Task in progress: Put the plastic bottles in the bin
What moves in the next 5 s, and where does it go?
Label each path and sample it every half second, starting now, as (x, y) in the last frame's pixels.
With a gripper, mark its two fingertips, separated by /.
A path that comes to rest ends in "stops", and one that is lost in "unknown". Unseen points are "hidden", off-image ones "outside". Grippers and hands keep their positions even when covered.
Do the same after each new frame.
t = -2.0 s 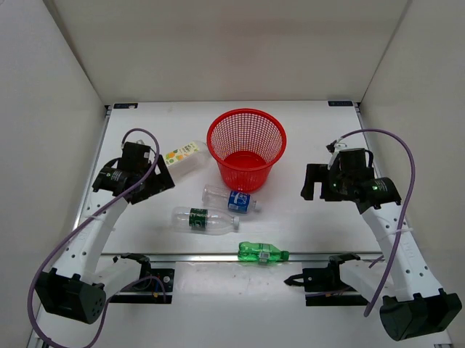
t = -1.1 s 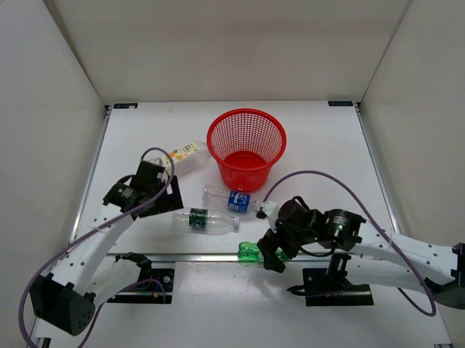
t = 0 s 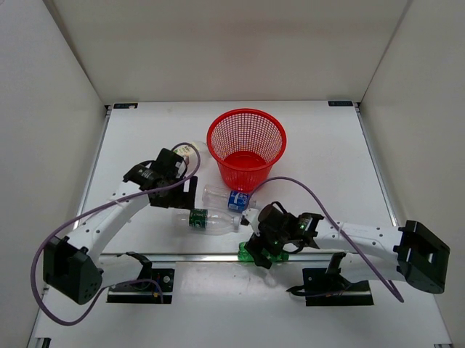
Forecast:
red mesh bin: (246, 148) (246, 148) (246, 148) (251, 147) (257, 145) stops
green plastic bottle: (262, 253) (262, 245) (263, 160) (252, 141) (254, 157) stops
clear bottle with green label: (204, 220) (204, 220) (204, 220) (205, 221) (206, 228) (204, 227) (202, 224) (206, 216) (229, 169) (263, 132) (262, 141)
clear bottle with blue label: (230, 200) (230, 200) (230, 200) (232, 200) (232, 199) (232, 199) (233, 191) (232, 190) (232, 191) (229, 196) (228, 198)
robot's left gripper: (169, 206)/(193, 208) (174, 199)/(198, 203) (183, 202)/(202, 211) (188, 207)/(205, 217) (190, 221)/(207, 233) (191, 214)/(213, 223) (198, 219)/(217, 231) (202, 222)/(214, 229) (216, 148)/(233, 158) (254, 115)/(278, 123) (179, 125)/(205, 121)
robot's right gripper: (256, 263)/(267, 243) (255, 251)/(263, 239) (251, 159)/(259, 149) (241, 132)/(257, 125) (250, 135)/(267, 131) (270, 133)/(291, 129) (289, 139)/(312, 137) (293, 146)/(317, 144) (282, 191)/(303, 185) (260, 214)/(278, 201) (247, 217)/(264, 200)

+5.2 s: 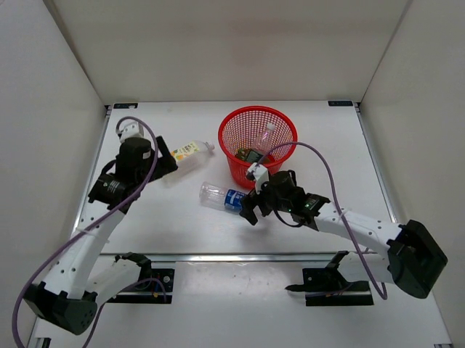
clear bottle with blue label: (227, 199) (229, 198) (229, 200) (228, 201) (225, 174) (247, 145) (262, 143) (270, 155) (275, 156) stops
robot's left gripper: (149, 169)/(174, 159) (138, 194)/(162, 181) (135, 199)/(160, 187) (136, 195)/(161, 184) (151, 166)/(176, 160) (182, 128)/(202, 133) (201, 138)/(218, 147) (202, 140)/(218, 149) (201, 146)/(214, 154) (195, 156)/(204, 161) (188, 147)/(198, 152)
robot's right gripper: (240, 213)/(256, 195) (225, 210)/(239, 189) (219, 207)/(230, 187) (221, 208)/(229, 195) (214, 190)/(221, 177) (254, 124)/(265, 117) (252, 126)/(268, 119) (263, 131)/(278, 126) (266, 133)/(281, 128) stops

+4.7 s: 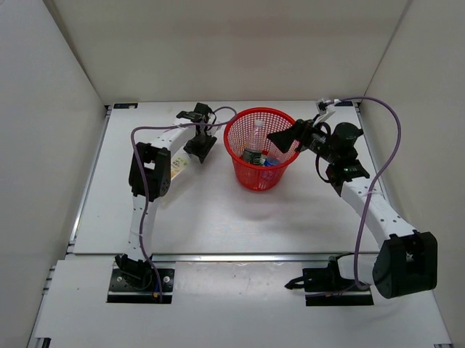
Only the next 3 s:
large bottle with yellow label: (177, 172) (173, 154) (181, 120) (225, 92) (249, 123) (265, 148) (271, 151)
robot's left gripper: (192, 157)/(202, 162) (181, 125)/(192, 129) (176, 89)/(190, 91) (211, 40)/(228, 42) (242, 88)/(262, 91) (190, 86)/(216, 81) (119, 175)/(144, 163)
robot's right gripper: (268, 134)/(284, 130) (267, 136)/(283, 130) (266, 138)/(283, 130) (297, 132)/(319, 127) (302, 140)/(325, 136) (312, 143)/(335, 148) (344, 172)/(369, 186)

